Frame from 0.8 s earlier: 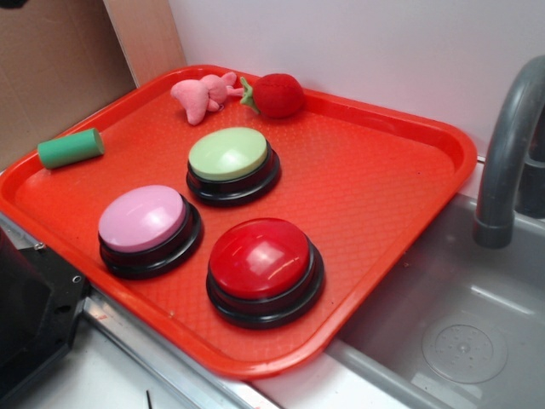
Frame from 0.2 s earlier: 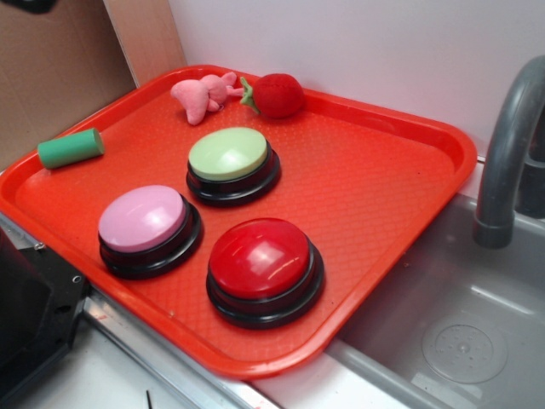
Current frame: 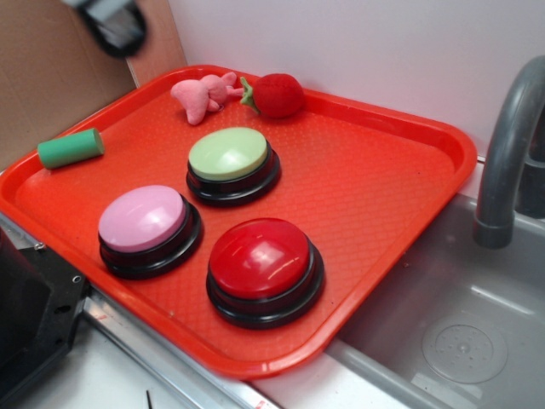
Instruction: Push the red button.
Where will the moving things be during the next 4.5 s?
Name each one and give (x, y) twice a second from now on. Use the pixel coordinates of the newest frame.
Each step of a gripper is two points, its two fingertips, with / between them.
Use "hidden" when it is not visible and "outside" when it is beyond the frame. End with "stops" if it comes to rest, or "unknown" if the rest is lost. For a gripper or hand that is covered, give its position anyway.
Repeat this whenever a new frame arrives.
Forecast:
robot's right gripper: (128, 25)/(153, 59) (247, 178)/(225, 243) (240, 225)/(222, 287) (242, 229)/(233, 295) (273, 226)/(266, 289) (266, 227)/(261, 288) (251, 210)/(249, 273) (220, 160)/(230, 224) (216, 141)/(232, 203) (196, 118)/(217, 172)

